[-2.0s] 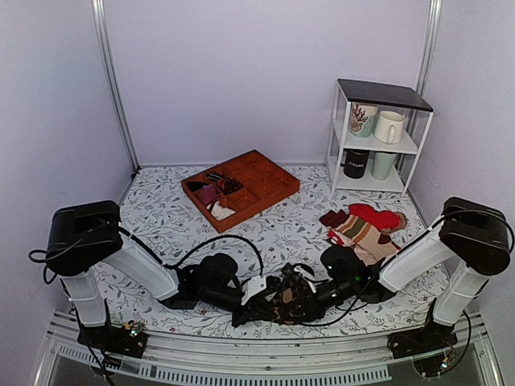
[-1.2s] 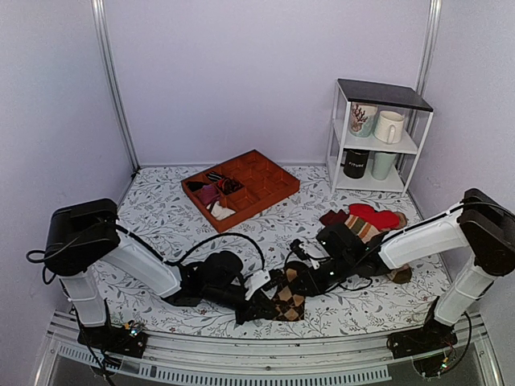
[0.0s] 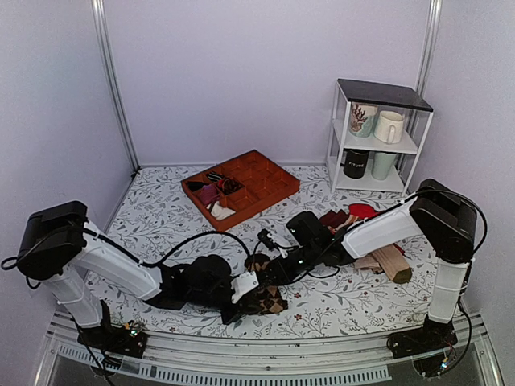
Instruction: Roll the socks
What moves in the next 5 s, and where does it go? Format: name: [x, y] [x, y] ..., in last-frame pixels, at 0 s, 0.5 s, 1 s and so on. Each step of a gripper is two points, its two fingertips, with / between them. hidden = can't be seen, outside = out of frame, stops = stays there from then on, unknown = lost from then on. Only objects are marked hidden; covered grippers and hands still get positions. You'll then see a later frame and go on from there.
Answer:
robot's left gripper: [260, 305]/[260, 307] [263, 302]/[264, 303] [262, 302]/[263, 303] [262, 302]/[263, 303] [262, 303]/[263, 304] [262, 303]/[263, 304] [259, 300]/[261, 301] [248, 288]/[251, 298] [257, 295]/[259, 317] [254, 286]/[259, 308] [261, 293]/[264, 311]
robot's right gripper: [261, 279]/[268, 274] [261, 280]/[267, 275] [266, 279]/[274, 272] [282, 287]/[289, 267] [279, 304]/[280, 280] [274, 311]/[275, 293] [270, 304]/[271, 298] stops

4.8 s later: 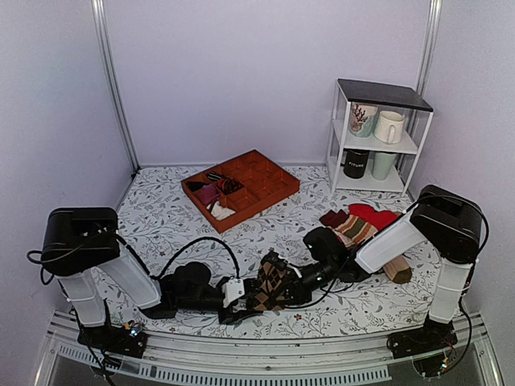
brown argyle socks: [271, 285] [276, 285] [284, 285] [288, 283] [288, 284] [287, 286] [283, 291] [279, 299] stops
robot's left gripper: [258, 291]/[262, 312] [267, 302]/[268, 305] [278, 299]/[278, 301] [277, 300]/[277, 302] [277, 301]/[277, 302] [275, 297]/[277, 301] [243, 273]/[257, 302] [257, 294]/[257, 329] [265, 303]/[265, 329] [265, 316]/[265, 319] [273, 314]/[274, 316]
robot's right gripper: [272, 303]/[273, 301] [275, 304]/[276, 302] [287, 296]/[292, 288] [296, 300]/[300, 289] [289, 304]/[293, 290] [283, 302]/[285, 298] [279, 308]/[280, 304] [275, 317]/[274, 313] [275, 317]/[274, 314] [275, 318]/[274, 315] [282, 315]/[282, 308]

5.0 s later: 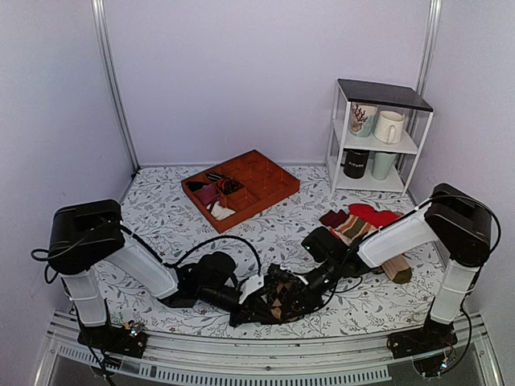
robot's left gripper: [273, 315]/[273, 317] [276, 314]/[276, 315] [274, 309]/[274, 310] [280, 308]/[280, 309] [274, 308]/[274, 309] [273, 309]/[273, 310] [273, 309]/[273, 309] [273, 308]/[273, 309] [256, 279]/[265, 303] [261, 282]/[264, 316] [256, 272]/[262, 309]
robot's right gripper: [281, 317]/[281, 310] [279, 280]/[280, 277] [279, 289]/[280, 287] [276, 287]/[278, 284] [281, 271]/[289, 260] [299, 309]/[301, 289] [288, 313]/[290, 290] [285, 309]/[286, 301] [281, 305]/[283, 300] [278, 306]/[279, 303] [278, 307]/[278, 304]

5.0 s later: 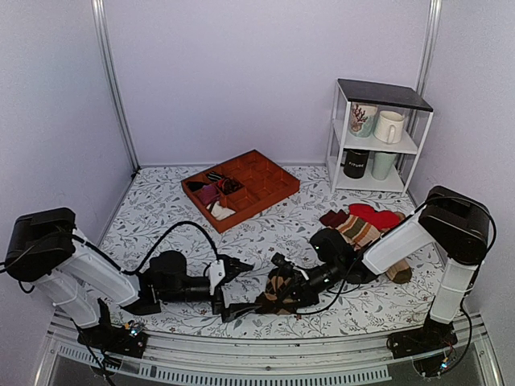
robot's left gripper: [252, 268]/[260, 305] [248, 273]/[255, 302] [262, 291]/[265, 318] [268, 296]/[270, 316] [271, 305]/[272, 310] [274, 307]/[275, 310] [272, 307]/[273, 309] [274, 308]/[275, 309] [259, 291]/[269, 314] [259, 290]/[263, 321] [266, 297]/[268, 323]
robot's right gripper: [278, 307]/[278, 304] [277, 306]/[278, 303] [277, 306]/[277, 303] [277, 307]/[278, 304] [278, 307]/[278, 305] [281, 305]/[283, 299] [288, 301]/[290, 282] [288, 311]/[289, 297] [281, 310]/[282, 305] [280, 313]/[281, 310] [280, 315]/[281, 313]

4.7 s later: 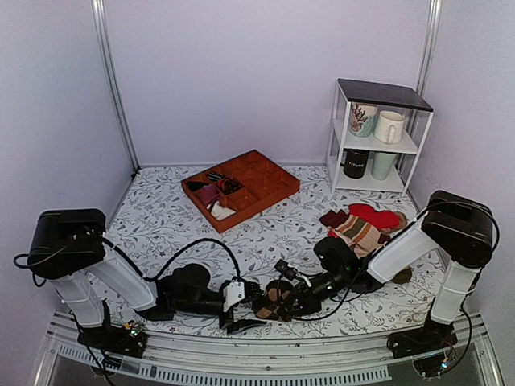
brown argyle socks: [274, 302] [277, 303] [282, 304] [289, 304] [287, 303] [283, 304] [280, 307] [278, 311] stops
robot's left gripper: [263, 293]/[265, 323] [270, 302]/[271, 323] [276, 312]/[276, 314] [282, 308]/[283, 311] [282, 309]/[283, 311] [282, 309]/[283, 311] [264, 287]/[268, 317] [266, 301]/[265, 327] [272, 312]/[271, 321] [271, 314]/[271, 316] [270, 313]/[271, 315]
robot's right gripper: [280, 315]/[281, 312] [281, 316]/[282, 314] [284, 318]/[285, 314] [295, 306]/[298, 290] [294, 320]/[297, 304] [292, 315]/[293, 311] [285, 319]/[286, 316] [284, 321]/[285, 318] [285, 322]/[285, 320] [288, 318]/[292, 310] [286, 315]/[289, 299]

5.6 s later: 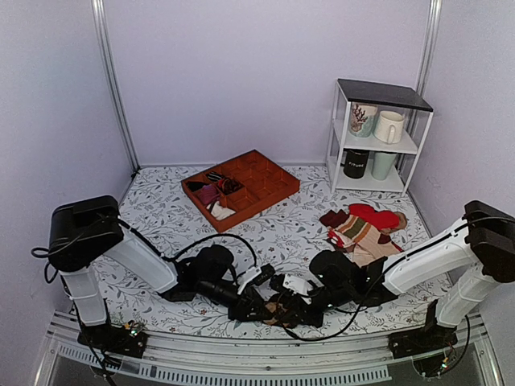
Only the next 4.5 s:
brown argyle socks: [280, 311] [273, 311] [270, 314] [273, 313] [277, 312] [280, 312] [276, 313] [265, 315] [257, 320] [255, 321]
robot's left gripper: [270, 310]/[271, 315] [265, 295]/[265, 319] [265, 302]/[264, 324] [268, 314]/[268, 315] [274, 312]/[275, 314] [276, 312]/[276, 315] [271, 310]/[272, 315] [256, 302]/[258, 322] [251, 285]/[254, 323] [254, 301]/[254, 337]
robot's right gripper: [281, 319]/[282, 314] [278, 319]/[280, 315] [275, 321]/[276, 318] [277, 322]/[278, 319] [287, 309]/[292, 297] [286, 325]/[291, 308] [281, 321]/[283, 315] [273, 324]/[275, 319] [266, 329]/[268, 325] [265, 329]/[267, 325]

